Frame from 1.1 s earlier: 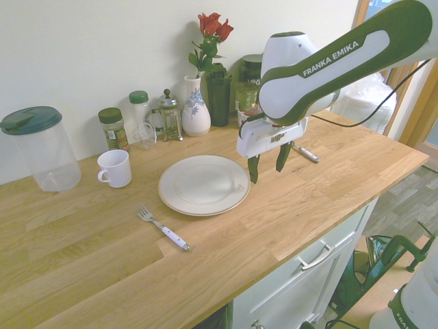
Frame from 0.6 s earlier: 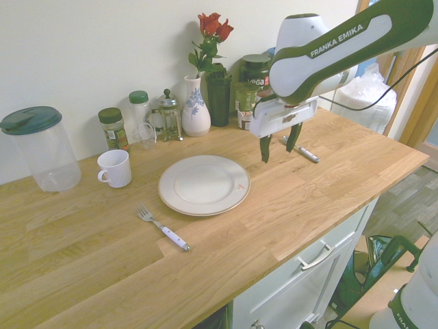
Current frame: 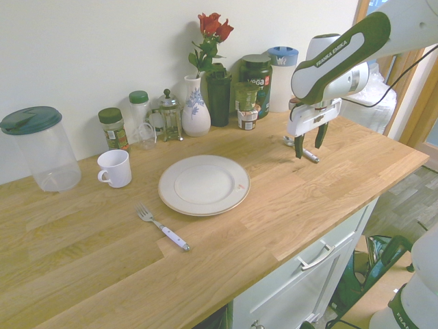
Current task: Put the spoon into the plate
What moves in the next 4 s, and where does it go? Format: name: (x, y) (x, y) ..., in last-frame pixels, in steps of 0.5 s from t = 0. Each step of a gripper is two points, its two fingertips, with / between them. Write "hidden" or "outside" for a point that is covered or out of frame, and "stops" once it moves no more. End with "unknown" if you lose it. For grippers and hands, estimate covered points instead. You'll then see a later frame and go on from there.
white-handled spoon: (301, 149) (301, 149) (300, 149) (298, 149) (293, 139) (259, 135) (219, 154) (210, 169) (202, 184)
robot gripper: (299, 159)/(317, 149) (296, 161)/(311, 152) (296, 160)/(307, 153) (298, 158)/(305, 154) (295, 146)/(300, 143) (261, 142)/(266, 139) (221, 162)/(226, 159) (212, 176)/(217, 173) (203, 191)/(207, 188)

